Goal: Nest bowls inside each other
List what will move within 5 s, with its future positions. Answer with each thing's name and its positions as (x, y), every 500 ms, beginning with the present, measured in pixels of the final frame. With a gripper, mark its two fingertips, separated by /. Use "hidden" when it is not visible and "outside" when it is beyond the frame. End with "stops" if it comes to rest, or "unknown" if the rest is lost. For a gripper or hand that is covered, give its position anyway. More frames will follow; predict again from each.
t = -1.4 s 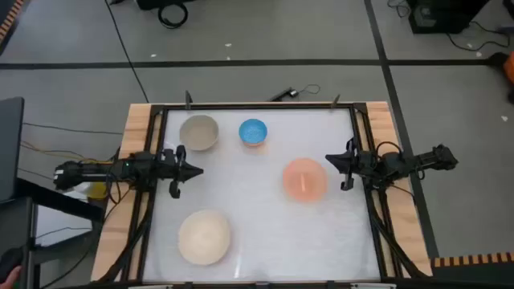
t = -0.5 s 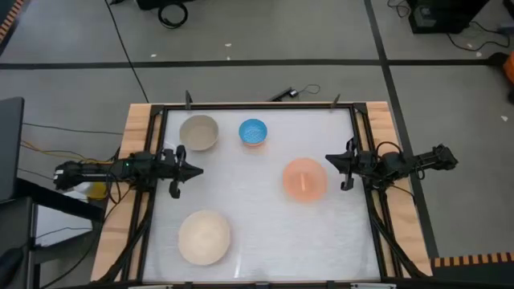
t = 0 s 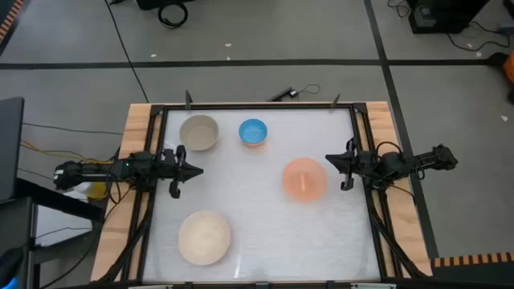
orange bowl: (305, 180) (305, 180) (305, 180) (305, 180) (305, 180) (305, 180) (305, 180) (305, 180) (305, 180) (305, 180) (282, 178)
robot's left gripper: (203, 171)/(203, 172) (203, 171)/(203, 172) (202, 162)/(202, 163) (206, 159)/(206, 160) (206, 153)/(208, 160) (203, 138)/(208, 148) (207, 139)/(212, 148) (213, 154)/(215, 165) (215, 169)/(216, 180) (216, 161)/(219, 171) (219, 158)/(223, 167)
robot's right gripper: (326, 157)/(326, 156) (327, 155)/(327, 155) (326, 145)/(326, 145) (319, 142)/(319, 142) (313, 135)/(313, 135) (312, 125)/(313, 125) (300, 133)/(302, 131) (312, 159)/(317, 154) (315, 168)/(319, 163) (315, 168)/(318, 164) (290, 163)/(290, 163)

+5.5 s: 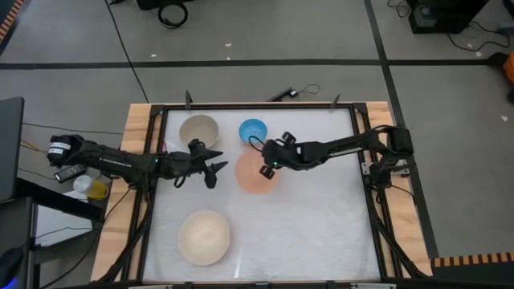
orange bowl: (257, 172) (250, 166) (246, 159) (246, 150) (243, 154) (236, 160) (225, 172) (204, 208) (197, 234) (202, 238) (202, 237)
robot's left gripper: (223, 152)/(227, 161) (224, 147)/(230, 158) (223, 143)/(229, 153) (223, 143)/(229, 154) (222, 140)/(228, 148) (222, 141)/(222, 142) (216, 149)/(216, 149) (195, 183)/(195, 183) (205, 209)/(205, 209) (210, 208)/(209, 216) (216, 186)/(217, 200)
robot's right gripper: (266, 152)/(266, 152) (254, 145)/(254, 144) (258, 138)/(258, 138) (260, 134)/(260, 133) (254, 136)/(254, 136) (248, 146)/(251, 141) (264, 143)/(269, 135) (275, 159)/(280, 153) (272, 167)/(277, 161) (272, 167)/(277, 161) (271, 172)/(275, 166)

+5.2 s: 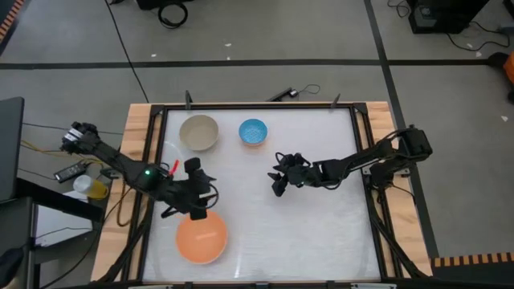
grey-beige bowl: (199, 132) (199, 132) (199, 132) (199, 132) (201, 134) (203, 135) (205, 136) (209, 139) (218, 143) (222, 144) (227, 146)
robot's left gripper: (216, 179)/(218, 193) (218, 158)/(222, 170) (221, 141)/(224, 152) (220, 136)/(224, 146) (204, 138)/(209, 146) (209, 143)/(212, 151) (210, 148)/(213, 156) (210, 153)/(211, 153) (219, 166)/(219, 166) (221, 166)/(221, 166) (226, 164)/(226, 165)
robot's right gripper: (268, 174)/(272, 168) (261, 167)/(265, 162) (256, 148)/(261, 143) (256, 141)/(262, 136) (258, 152)/(263, 146) (258, 153)/(263, 147) (258, 154)/(263, 148) (258, 156)/(262, 150) (248, 145)/(253, 139) (245, 131)/(249, 124) (246, 135)/(250, 128)

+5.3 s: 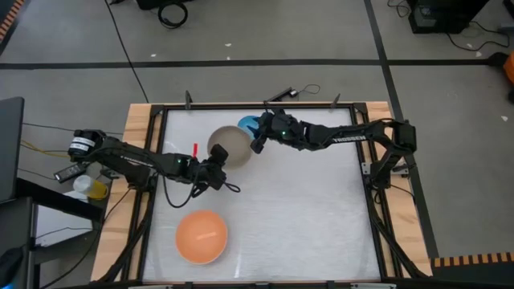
grey-beige bowl: (230, 147) (231, 147) (237, 147) (241, 150) (230, 158) (219, 166) (200, 197) (193, 228) (198, 238) stops
robot's left gripper: (224, 163)/(224, 164) (226, 163)/(226, 163) (230, 161)/(230, 164) (221, 145)/(226, 158) (223, 136)/(230, 147) (212, 147)/(212, 148) (194, 172)/(194, 172) (201, 213)/(201, 213) (206, 208)/(205, 215) (201, 176)/(202, 188) (204, 159)/(207, 169)
robot's right gripper: (248, 127)/(253, 120) (245, 135)/(249, 128) (248, 133)/(248, 133) (257, 132)/(257, 132) (251, 140)/(251, 139) (258, 142)/(265, 134) (266, 153)/(274, 142) (267, 156)/(275, 146) (262, 154)/(270, 144) (259, 127)/(268, 121) (263, 130)/(270, 126)

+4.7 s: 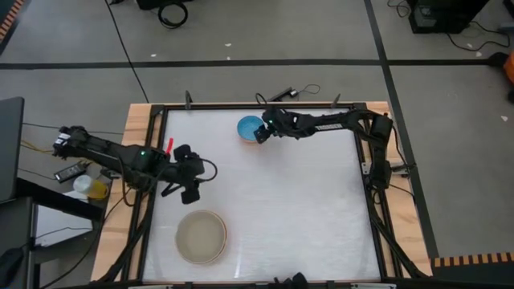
small blue bowl: (251, 128) (259, 130) (253, 156) (248, 153) (243, 153) (230, 164) (195, 213) (199, 237) (203, 235) stops
robot's left gripper: (203, 170)/(205, 180) (204, 155)/(208, 165) (211, 152)/(213, 163) (230, 146)/(235, 155) (232, 138)/(236, 143) (223, 141)/(224, 142) (201, 197)/(201, 197) (207, 218)/(207, 220) (206, 210)/(204, 220) (216, 188)/(216, 196) (227, 159)/(228, 167)
robot's right gripper: (260, 129)/(268, 124) (266, 131)/(269, 129) (258, 145)/(259, 145) (258, 141)/(258, 141) (255, 142)/(256, 142) (257, 145)/(263, 139) (261, 147)/(270, 136) (264, 153)/(273, 143) (265, 154)/(274, 143) (287, 171)/(291, 160) (294, 175)/(295, 165)

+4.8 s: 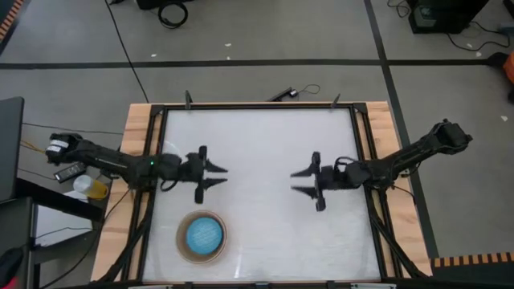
robot's left gripper: (227, 171)/(227, 179) (209, 150)/(210, 158) (200, 154)/(201, 162) (196, 153)/(197, 161) (199, 157)/(200, 164) stops
robot's right gripper: (291, 187)/(290, 176) (312, 161)/(312, 153) (318, 168)/(316, 161) (320, 163)/(319, 156) (320, 166)/(319, 159) (318, 167)/(318, 160) (318, 172)/(317, 165) (319, 170)/(318, 163) stops

